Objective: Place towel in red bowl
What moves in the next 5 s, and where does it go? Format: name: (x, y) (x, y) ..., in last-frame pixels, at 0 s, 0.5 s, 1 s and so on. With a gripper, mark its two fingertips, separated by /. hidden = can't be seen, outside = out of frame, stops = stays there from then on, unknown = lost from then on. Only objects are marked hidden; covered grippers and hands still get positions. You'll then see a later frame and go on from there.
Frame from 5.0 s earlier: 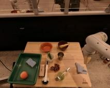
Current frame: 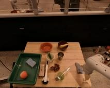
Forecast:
robot's right gripper: (86, 81)/(81, 68) (86, 81)/(80, 68) (85, 81)/(80, 68) (85, 81)/(80, 69) (84, 81)/(79, 69) (84, 81)/(80, 70) (82, 79)/(79, 72) (82, 79)/(80, 73) (81, 78)/(80, 74) (83, 81)/(78, 69) (83, 81)/(78, 68)

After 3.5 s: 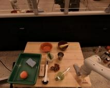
gray folded towel: (79, 70) (79, 71) (79, 71) (79, 71) (79, 71) (78, 70) (78, 70) (77, 68) (75, 65) (74, 63) (72, 61)
robot's right gripper: (82, 79)/(80, 73) (81, 78)/(80, 74) (83, 81)/(78, 69) (83, 81)/(78, 68) (81, 81)/(76, 68) (80, 79)/(75, 67) (78, 76)/(76, 70) (77, 73)/(77, 72) (78, 72)/(78, 71) (78, 71)/(78, 70) (76, 67)/(75, 66)

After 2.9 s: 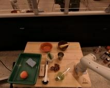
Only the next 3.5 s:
gray folded towel: (78, 70) (77, 68) (75, 66) (74, 63) (73, 61) (71, 59) (70, 56) (69, 54)
robot's right gripper: (78, 76)/(76, 69) (77, 73)/(77, 72) (78, 72)/(77, 72) (79, 71)/(78, 71) (76, 68)/(76, 67) (73, 63)/(72, 62) (70, 60)/(70, 60) (67, 58)/(67, 57)

